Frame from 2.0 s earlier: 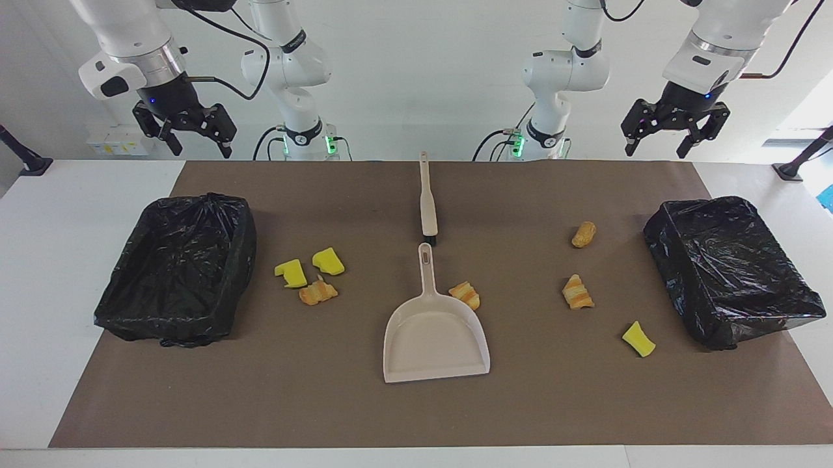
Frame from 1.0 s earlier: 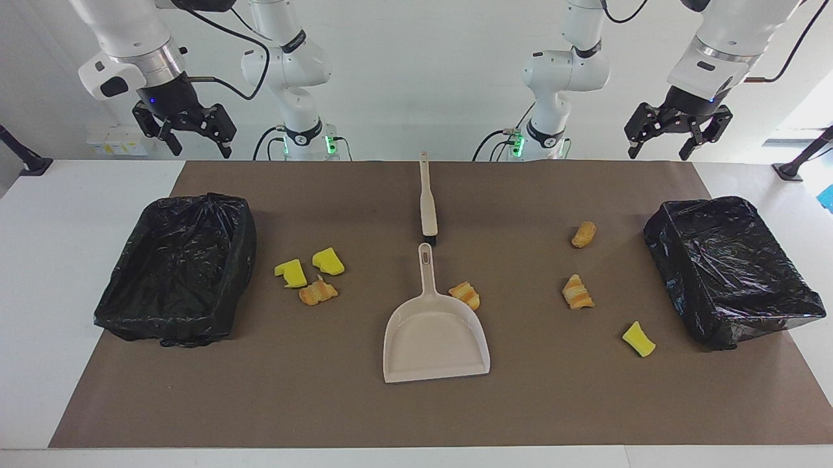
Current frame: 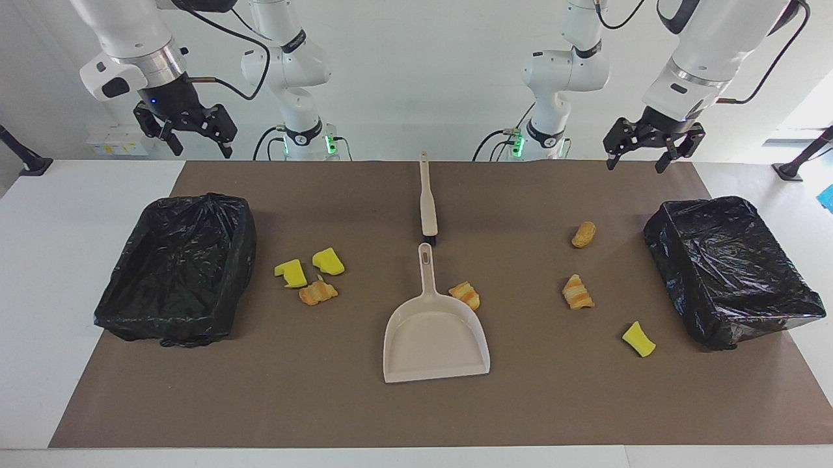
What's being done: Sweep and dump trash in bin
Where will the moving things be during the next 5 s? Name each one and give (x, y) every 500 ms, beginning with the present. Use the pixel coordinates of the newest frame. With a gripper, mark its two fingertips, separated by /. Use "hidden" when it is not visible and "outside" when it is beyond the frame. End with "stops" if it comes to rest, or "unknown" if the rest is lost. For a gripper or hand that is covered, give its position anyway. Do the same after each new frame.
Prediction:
beige dustpan: (435, 328) (435, 328) (435, 328) (435, 328) (435, 328) (435, 328) (438, 329) (422, 328) (394, 296) (378, 274) (375, 264)
beige hand brush: (427, 202) (427, 202) (427, 202) (427, 202) hidden hidden hidden (427, 202) (427, 203) (445, 206) (480, 226)
robot's left gripper: (612, 167)/(657, 170) (562, 188)/(605, 190) (502, 200)/(541, 202) (464, 188)/(499, 192) (424, 176)/(456, 181) (410, 178)/(441, 183) (413, 180)/(435, 183) (414, 180)/(434, 183) (422, 182)/(430, 183) (432, 181)/(440, 181) (471, 201)/(480, 201)
robot's right gripper: (182, 153)/(227, 155) (208, 178)/(254, 179) (290, 232)/(331, 237) (361, 254)/(401, 258) (407, 270)/(446, 270) (410, 272)/(445, 267) (420, 277)/(432, 275) (400, 275)/(412, 273) (347, 239)/(359, 233) (320, 248)/(327, 237) (324, 260)/(325, 248)

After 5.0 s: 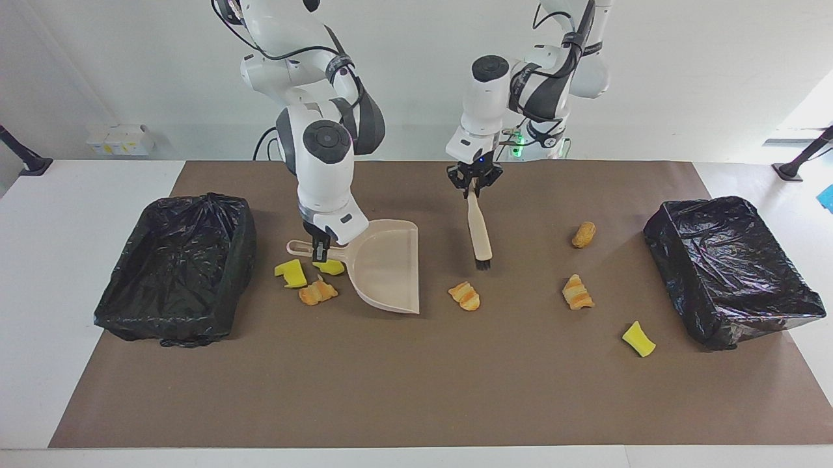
beige dustpan: (374, 264) (389, 266) (402, 268) stops
beige hand brush: (476, 222) (513, 261) (479, 269) (460, 257) (519, 256) (605, 278) (643, 308) (632, 309) (571, 282) (565, 271) (591, 234)
small striped croissant: (465, 295) (465, 295) (454, 291) (419, 259) (413, 252) (417, 257) stops
striped bread wedge: (577, 292) (577, 292) (577, 292) (577, 292) (577, 292) (577, 292) (577, 292) (567, 285) (542, 266) (531, 258) (530, 257)
yellow sponge piece: (638, 339) (638, 339) (638, 339) (638, 339) (638, 339) (638, 339) (636, 338) (608, 319) (551, 287) (547, 292) (589, 267)
robot's left gripper: (466, 198)/(475, 197) (512, 232)/(521, 233) (481, 241)/(490, 244) (452, 226)/(461, 228) (502, 222)/(511, 221) (585, 242)/(595, 240) (651, 282)/(662, 283) (638, 274)/(648, 277) (573, 249)/(583, 252) (549, 238)/(559, 237) (569, 216)/(576, 210)
robot's right gripper: (321, 260)/(322, 248) (341, 257)/(343, 246) (352, 257)/(354, 246) (352, 257)/(354, 246) (352, 257)/(355, 246) (356, 262)/(359, 251) stops

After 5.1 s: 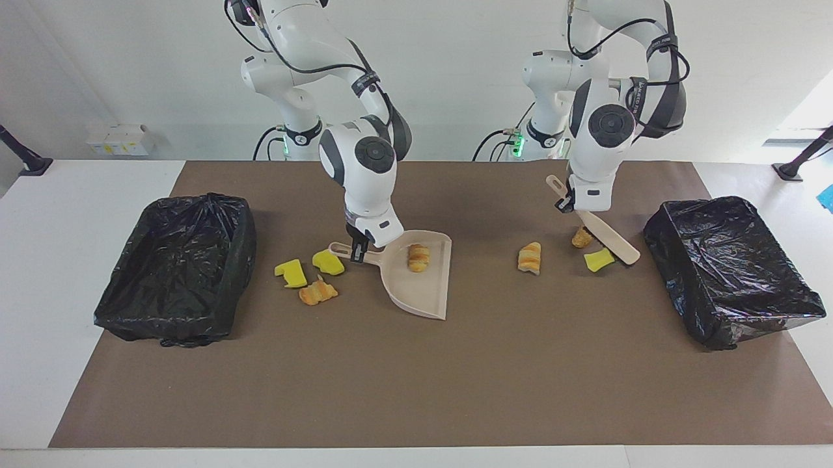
beige dustpan: (407, 272) (407, 272) (407, 272) (407, 272) (407, 272) (407, 272) (407, 272) (402, 274) (346, 271) (233, 251) (144, 230)
beige hand brush: (597, 225) (587, 208) (573, 216) (547, 233) (490, 243) (449, 238) (457, 245) (487, 249) (490, 237) (458, 214) (449, 206)
small striped croissant: (418, 257) (418, 257) (418, 257) (418, 257) (416, 259) (410, 263) (400, 267) (393, 270) (336, 264) (223, 243) (128, 224)
striped bread wedge: (530, 257) (530, 257) (527, 258) (508, 262) (453, 274) (411, 281) (409, 282) (402, 284) (343, 281) (225, 260) (133, 239)
brown oval nugget: (583, 234) (581, 234) (566, 241) (531, 253) (466, 256) (415, 252) (421, 251) (417, 253) (369, 250) (262, 230) (173, 212)
yellow sponge piece: (599, 260) (595, 244) (580, 255) (543, 272) (474, 269) (424, 247) (408, 255) (401, 258) (343, 251) (229, 228) (141, 208)
robot's left gripper: (570, 209)/(577, 203) (562, 190)/(568, 184) (548, 200)/(555, 196) (534, 212)/(541, 210) (479, 223)/(487, 222) (429, 213)/(437, 214) (441, 219)/(450, 219) (473, 223)/(482, 222) (480, 212)/(489, 211) (438, 187)/(446, 186) (435, 185)/(443, 184)
robot's right gripper: (357, 262)/(359, 252) (357, 262)/(359, 252) (357, 262)/(359, 252) (357, 262)/(359, 252) (357, 262)/(359, 252) (356, 262)/(359, 252) (356, 262)/(359, 252) (352, 261)/(355, 251) (294, 248)/(301, 237) (167, 215)/(179, 205) (74, 189)/(87, 180)

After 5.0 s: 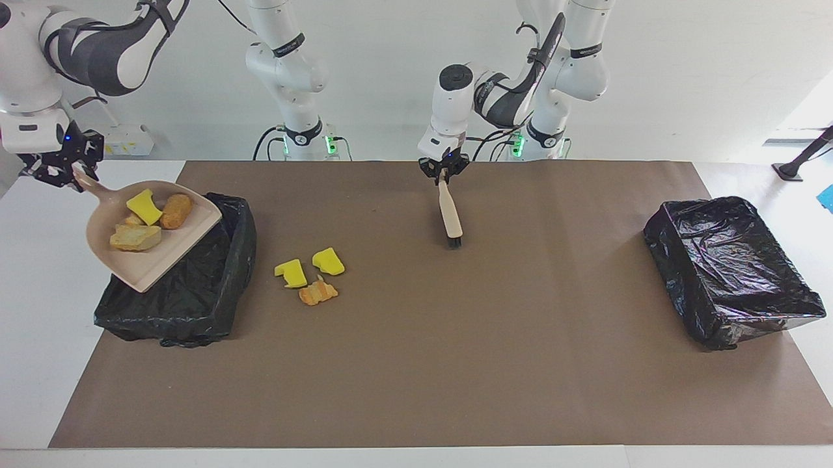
beige dustpan: (147, 229) (117, 237) (112, 239) (109, 237) (123, 215) (173, 212) (261, 250) (347, 292) (433, 318) (450, 329) (452, 329)
small striped croissant: (130, 224) (112, 231) (130, 239) (172, 241) (187, 242) stops
striped bread wedge: (135, 238) (118, 247) (144, 260) (164, 271) (172, 275) stops
brown oval nugget: (176, 211) (153, 220) (162, 221) (193, 224) (204, 225) stops
yellow sponge piece: (143, 207) (124, 218) (144, 229) (187, 242) (202, 247) stops
robot's left gripper: (435, 185)/(443, 184) (438, 195)/(464, 191) (483, 222)/(516, 217) (548, 227)/(586, 227) (605, 206)/(645, 208) (626, 188)/(669, 190) (633, 188)/(677, 189) (639, 187)/(684, 187) (637, 185)/(683, 186) (635, 180)/(682, 181) (638, 176)/(685, 178)
robot's right gripper: (80, 189)/(93, 180) (40, 207)/(49, 196) (37, 219)/(42, 207) (36, 222)/(40, 210) (23, 194)/(29, 182) (100, 167)/(112, 157) (224, 188)/(240, 184) (346, 230)/(360, 230) (423, 256)/(437, 255) (436, 276)/(449, 275) (428, 269)/(459, 267)

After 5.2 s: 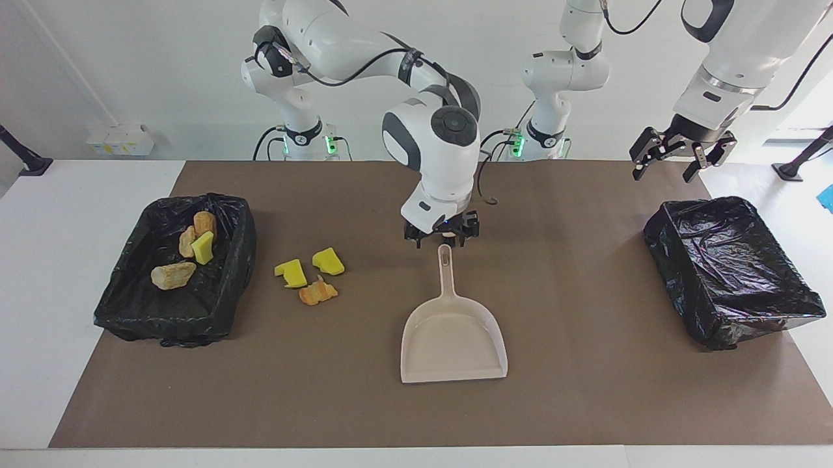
beige hand brush: (446, 204) (446, 204) (446, 204) (446, 204) (444, 204) (416, 196) (350, 210) (289, 242) (276, 255) (283, 259) (307, 258)
yellow sponge piece: (292, 273) (292, 273) (292, 273) (292, 273) (292, 273) (292, 273) (292, 273) (292, 273) (292, 273) (297, 272) (321, 269)
robot's left gripper: (640, 176)/(686, 178) (639, 176)/(686, 178) (639, 176)/(686, 178) (639, 176)/(686, 178) (639, 176)/(686, 178) (607, 175)/(655, 180) (542, 207)/(587, 217) (468, 246)/(508, 253) (434, 262)/(471, 267) (425, 266)/(458, 269) (438, 272)/(451, 273)
robot's right gripper: (420, 245)/(459, 244) (418, 176)/(455, 174) (424, 167)/(456, 165) (426, 175)/(452, 173) (436, 177)/(444, 176) (412, 165)/(421, 165) (348, 176)/(357, 177) (273, 203)/(284, 204) (269, 216)/(279, 216) (275, 222)/(285, 222) (302, 220)/(312, 220)

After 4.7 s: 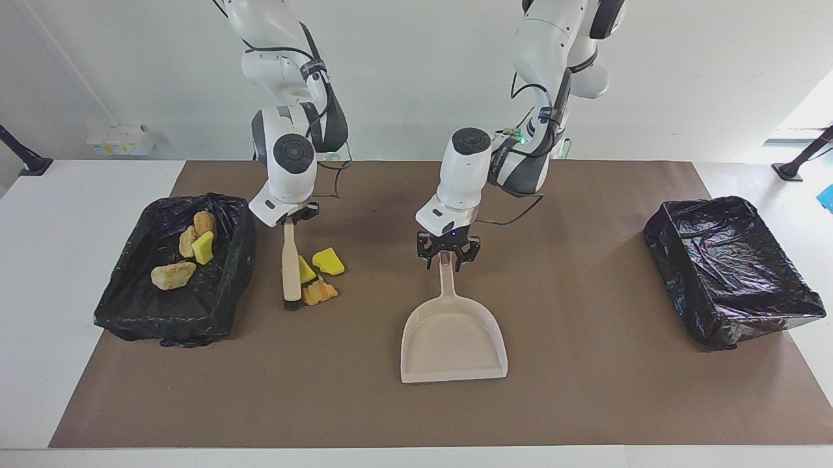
beige dustpan: (452, 329) (448, 333) (473, 344) (493, 329) (498, 297) (489, 275) (469, 269) (462, 268) (460, 269) (465, 269) (484, 265)
beige hand brush: (290, 260) (318, 258) (319, 259) (321, 258) (330, 255) (355, 250) (391, 241) (416, 233) (407, 218) (379, 192) (380, 187)
yellow sponge piece: (303, 270) (334, 268) (337, 268) (339, 267) (344, 262) (367, 256) (406, 250) (436, 247) (433, 248) (438, 246) (457, 241)
yellow sponge piece: (328, 261) (353, 260) (359, 260) (361, 260) (366, 259) (388, 256) (429, 250) (459, 251) (458, 253) (468, 254) (489, 250)
orange fried pastry piece: (319, 292) (342, 290) (345, 290) (347, 289) (354, 286) (377, 280) (415, 271) (439, 270) (436, 270) (445, 268) (466, 264)
robot's left gripper: (429, 269)/(455, 271) (441, 274)/(454, 275) (481, 281)/(494, 284) (528, 267)/(541, 273) (560, 249)/(568, 260) (538, 245)/(543, 256) (518, 246)/(522, 256) (510, 248)/(514, 258) (508, 249)/(512, 258) (519, 253)/(523, 263) (554, 247)/(559, 258)
robot's right gripper: (285, 222)/(295, 222) (315, 219)/(324, 219) (314, 221)/(323, 221) (314, 221)/(324, 221) (316, 220)/(325, 220) (350, 212)/(360, 212) (390, 207)/(399, 206) (417, 197)/(425, 197) (398, 180)/(407, 178) (369, 150)/(379, 150) (383, 152)/(393, 152)

